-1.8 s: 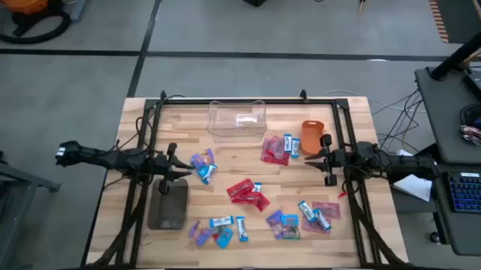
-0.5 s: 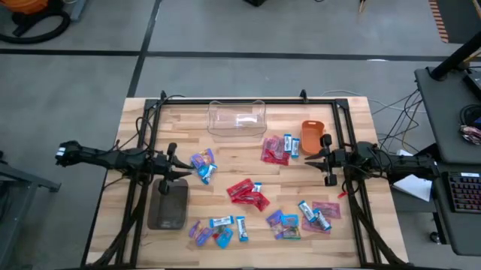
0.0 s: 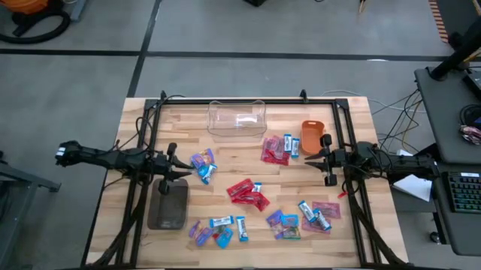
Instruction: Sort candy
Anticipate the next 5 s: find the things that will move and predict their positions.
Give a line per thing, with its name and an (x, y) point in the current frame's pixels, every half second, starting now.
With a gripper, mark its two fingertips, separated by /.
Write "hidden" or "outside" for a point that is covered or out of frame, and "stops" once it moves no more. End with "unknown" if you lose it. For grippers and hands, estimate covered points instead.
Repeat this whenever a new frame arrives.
purple candy bag: (202, 159) (202, 159) (202, 159) (202, 159) (202, 159) (203, 159) (204, 158) (207, 155) (215, 144) (231, 121) (233, 122)
robot's left gripper: (193, 170)/(192, 173) (165, 141)/(163, 145) (183, 140)/(183, 144) (194, 159)/(195, 163) (199, 153)/(203, 162) (202, 156)/(205, 164) (201, 159)/(204, 164) (203, 161)/(203, 161) (218, 146)/(218, 146) (227, 119)/(227, 119) (231, 118)/(231, 118)
robot's right gripper: (303, 164)/(303, 162) (303, 157)/(302, 155) (304, 150)/(304, 149) (299, 145)/(300, 144) (297, 146)/(297, 145) (297, 147)/(297, 146) (297, 148)/(297, 146) (296, 148)/(297, 147) (296, 148)/(297, 146) (297, 148)/(297, 146) (299, 145)/(300, 143)

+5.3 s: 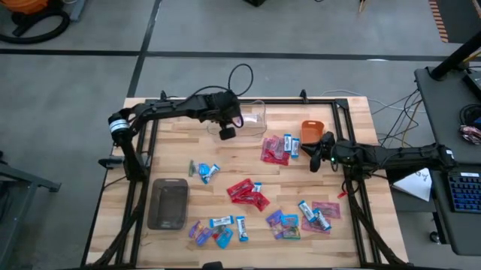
purple candy bag: (234, 121) (231, 125) (229, 127) stops
blue and white candy bar: (307, 211) (307, 211) (307, 211) (307, 211) (307, 211) (307, 211) (307, 211) (307, 211) (307, 209) (307, 208) (300, 178)
robot's left gripper: (229, 119)/(229, 119) (229, 119)/(230, 121) (226, 121)/(228, 129) (234, 142)/(236, 151) (231, 159)/(232, 169) (229, 150)/(232, 159) stops
robot's right gripper: (301, 148)/(301, 147) (301, 148)/(301, 147) (299, 146)/(301, 144) (299, 148)/(301, 144) (296, 166)/(297, 161) (307, 185)/(309, 182) (312, 197)/(318, 192) (304, 209)/(310, 203) (300, 210)/(307, 204) (299, 204)/(301, 202) (291, 194)/(292, 193)

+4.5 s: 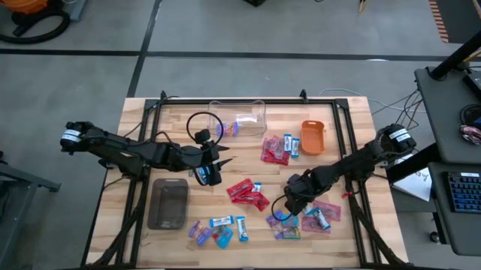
blue and white candy bar: (307, 208) (300, 178) (295, 145) (305, 137) (310, 133) stops
robot's left gripper: (229, 149)/(232, 158) (229, 149)/(232, 158) (229, 150)/(232, 159) (229, 150)/(232, 158) (229, 150)/(232, 159) (230, 159)/(232, 167) (236, 178)/(237, 187) (239, 183)/(240, 194) (238, 183)/(240, 193) (238, 187)/(239, 189) (239, 185)/(239, 187)
robot's right gripper: (299, 204)/(301, 202) (291, 194)/(292, 193) (289, 148)/(290, 147) (308, 125)/(310, 124) (306, 127)/(311, 124) (300, 132)/(305, 129) (295, 159)/(298, 154) (295, 170)/(298, 164) (293, 169)/(296, 163) stops

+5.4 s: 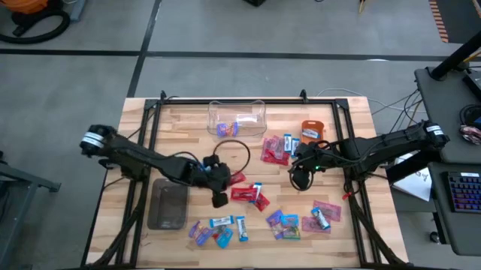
red candy packet: (233, 180) hidden hidden (168, 207) stops
blue and white candy bar: hidden (210, 173) (210, 173) (210, 173) (210, 173) (210, 173) (210, 173) (210, 173) (211, 173) hidden (235, 170)
robot's left gripper: (229, 182)/(230, 184) (177, 195)/(179, 197) (162, 201)/(165, 204) (166, 201)/(172, 208) (207, 179)/(211, 187) (214, 162)/(219, 171) (211, 162)/(216, 171) (212, 165)/(216, 173) (215, 169)/(216, 171) (221, 169)/(222, 170) (243, 169)/(243, 171)
robot's right gripper: (289, 171)/(292, 165) (288, 170)/(291, 164) (288, 170)/(291, 164) (289, 174)/(291, 168) (295, 196)/(297, 190) (300, 202)/(303, 197) (301, 201)/(305, 196) (301, 200)/(305, 195) (301, 199)/(304, 193) (301, 198)/(303, 193) (289, 184)/(291, 176)

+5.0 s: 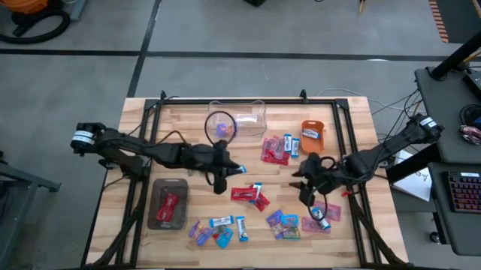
blue and white candy bar: (235, 170) (251, 165) (253, 162) (253, 161) (263, 157) (291, 145) (298, 144) (305, 144) stops
robot's left gripper: (243, 169)/(243, 171) (259, 165)/(259, 166) (261, 161)/(261, 163) (261, 161)/(261, 163) (259, 158)/(260, 166) (245, 164)/(246, 173) (236, 179)/(236, 189) (235, 188)/(234, 199) (242, 192)/(240, 205) (240, 191)/(240, 200) (240, 194)/(240, 195)
robot's right gripper: (289, 184)/(291, 176) (260, 178)/(262, 169) (252, 171)/(256, 163) (254, 163)/(254, 163) (257, 161)/(257, 161) (303, 140)/(303, 140) (317, 139)/(319, 138) (309, 140)/(317, 136) (304, 140)/(312, 136) stops

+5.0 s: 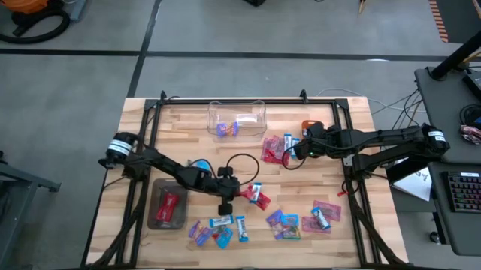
red candy packet: (241, 193) (213, 185) (173, 202) (171, 210) (174, 213) stops
blue and white candy bar: (321, 218) (321, 218) (321, 218) (321, 218) (321, 218) (321, 218) (321, 218) (321, 218) (311, 208) (301, 196) (298, 187)
robot's left gripper: (240, 194)/(240, 195) (213, 187)/(213, 188) (170, 196)/(171, 196) (165, 198)/(167, 200) (169, 198)/(173, 204) (210, 196)/(209, 202) (222, 175)/(221, 181) (228, 162)/(228, 167) (229, 162)/(229, 167) (228, 167)/(228, 172) (228, 179)/(228, 183)
robot's right gripper: (303, 140)/(311, 136) (302, 141)/(310, 137) (301, 142)/(310, 138) (301, 142)/(310, 138) (299, 159)/(305, 154) (303, 207)/(309, 201) (322, 228)/(331, 223) (316, 220)/(321, 217) (318, 219)/(318, 219) (302, 199)/(302, 199) (297, 184)/(297, 184)

